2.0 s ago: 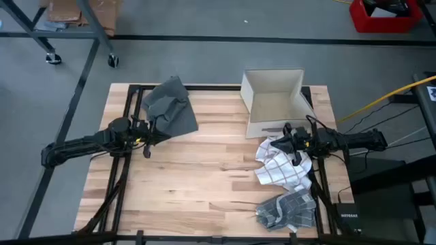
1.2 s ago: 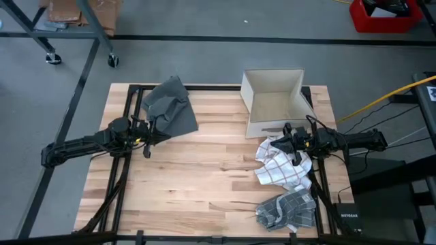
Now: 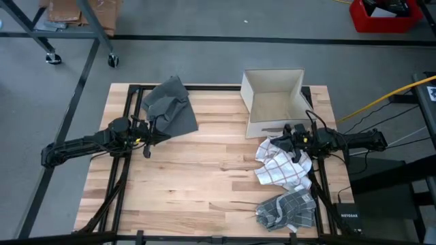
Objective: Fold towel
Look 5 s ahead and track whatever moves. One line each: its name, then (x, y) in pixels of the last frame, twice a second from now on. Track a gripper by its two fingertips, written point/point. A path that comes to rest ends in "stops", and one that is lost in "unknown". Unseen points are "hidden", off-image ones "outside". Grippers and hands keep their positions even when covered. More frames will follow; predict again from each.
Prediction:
robot's right gripper: (270, 143)/(269, 142) (270, 142)/(269, 142) (271, 141)/(270, 137) (272, 136)/(270, 132) (274, 131)/(272, 126) (252, 154)/(252, 148) (237, 175)/(240, 170) (206, 152)/(207, 144) (201, 140)/(200, 133) (194, 133)/(194, 127) (194, 130)/(194, 123)

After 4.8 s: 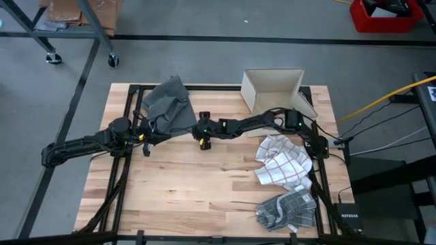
dark gray towel: (170, 110) (170, 110) (170, 110) (181, 117) (199, 113) stops
robot's left gripper: (171, 138)/(171, 138) (171, 138)/(171, 138) (171, 137)/(171, 137) (169, 132)/(169, 133) (167, 130)/(167, 130) (162, 123)/(162, 123) (171, 112)/(172, 115) (171, 112)/(175, 116) (171, 129)/(174, 135) stops
robot's right gripper: (194, 133)/(194, 126) (192, 130)/(193, 125) (192, 126)/(192, 125) (196, 114)/(196, 113) (204, 77)/(205, 77) (214, 61)/(214, 60) (208, 61)/(208, 61) (207, 57)/(207, 56) (207, 57)/(208, 56) (207, 56)/(207, 55) (207, 50)/(208, 49)

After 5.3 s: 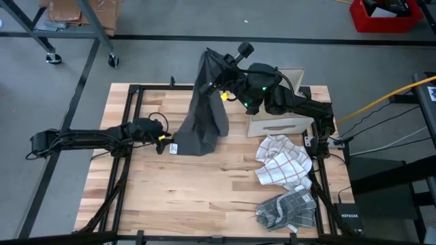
dark gray towel: (204, 112) (204, 113) (214, 99) (212, 97) (205, 91) (200, 95) (196, 94) (191, 90) (191, 93) (194, 103) (198, 114)
robot's left gripper: (171, 136)/(174, 142) (176, 144)/(176, 146) (181, 125)/(181, 125) (156, 77)/(156, 77) (145, 67)/(145, 67) (145, 68)/(145, 68) (138, 65)/(138, 65) (127, 59)/(127, 59) (148, 74)/(148, 74) (145, 70)/(145, 71) (165, 92)/(165, 92)
robot's right gripper: (206, 47)/(207, 47) (206, 47)/(207, 47) (228, 28)/(229, 28) (248, 20)/(249, 19) (251, 24)/(252, 23) (250, 30)/(250, 29) (252, 30)/(252, 29) (253, 18)/(254, 18) (240, 31)/(241, 30) (239, 31)/(240, 31) (237, 57)/(238, 56)

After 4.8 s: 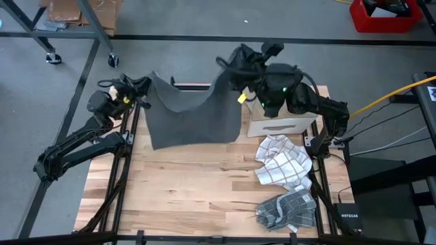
dark gray towel: (195, 108) (204, 121) (210, 134) (208, 139) (209, 143) (210, 144) (210, 144) (210, 144) (209, 144) (208, 141) (189, 142)
robot's left gripper: (155, 77)/(155, 77) (174, 120)/(174, 121) (176, 117)/(173, 124) (180, 114)/(177, 121) (183, 110)/(182, 118) (191, 119)/(191, 127) (192, 119)/(192, 124) (192, 122)/(192, 122) (190, 120)/(190, 120) (180, 113)/(180, 113) (154, 123)/(154, 123)
robot's right gripper: (241, 46)/(241, 45) (226, 65)/(226, 64) (207, 83)/(207, 82) (185, 99)/(185, 99) (191, 110)/(192, 110) (186, 118)/(187, 118) (188, 120)/(188, 120) (189, 118)/(189, 117) (186, 119)/(187, 116) (199, 112)/(202, 102) (191, 121)/(193, 111)

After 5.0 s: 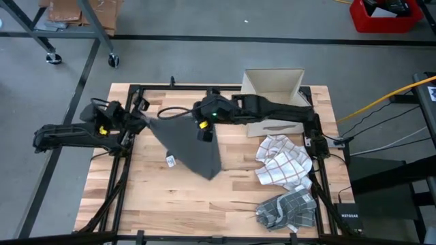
dark gray towel: (189, 142) (187, 146) (186, 146) (186, 147) (185, 149) (184, 150) (184, 145) (184, 134) (185, 123) (173, 97) (175, 67)
robot's left gripper: (154, 123)/(154, 123) (155, 129)/(155, 129) (155, 130)/(155, 130) (154, 132)/(154, 132) (153, 132)/(153, 132) (152, 131)/(152, 131) (152, 131)/(152, 131) (147, 128)/(147, 128) (141, 94)/(141, 94) (104, 61)/(104, 61) (101, 13)/(101, 13)
robot's right gripper: (191, 121)/(193, 111) (183, 139)/(182, 129) (188, 133)/(188, 125) (191, 128)/(190, 119) (190, 135)/(188, 127) (204, 145)/(202, 138) (205, 146)/(204, 143) (208, 141)/(208, 141) (225, 105)/(225, 105) (221, 46)/(221, 46) (237, 11)/(237, 11)

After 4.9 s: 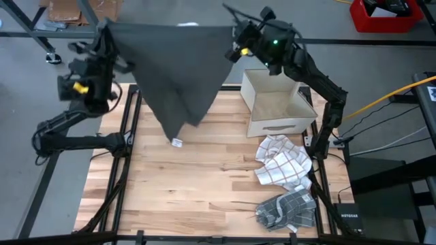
dark gray towel: (174, 69) (179, 58) (184, 54) (188, 51) (188, 57) (181, 75) (177, 88) (180, 100) (187, 107) (187, 104) (184, 104)
robot's left gripper: (102, 23)/(102, 23) outside outside outside outside (115, 29)/(115, 29) (89, 42)/(89, 42) (94, 50)/(94, 50) (124, 48)/(124, 48) (132, 44)/(132, 44) (133, 67)/(133, 67)
robot's right gripper: (235, 17)/(235, 17) outside outside outside outside (251, 20)/(251, 20) (255, 36)/(255, 36) (260, 39)/(260, 39) (248, 39)/(248, 39) (238, 34)/(238, 34) (237, 59)/(237, 59)

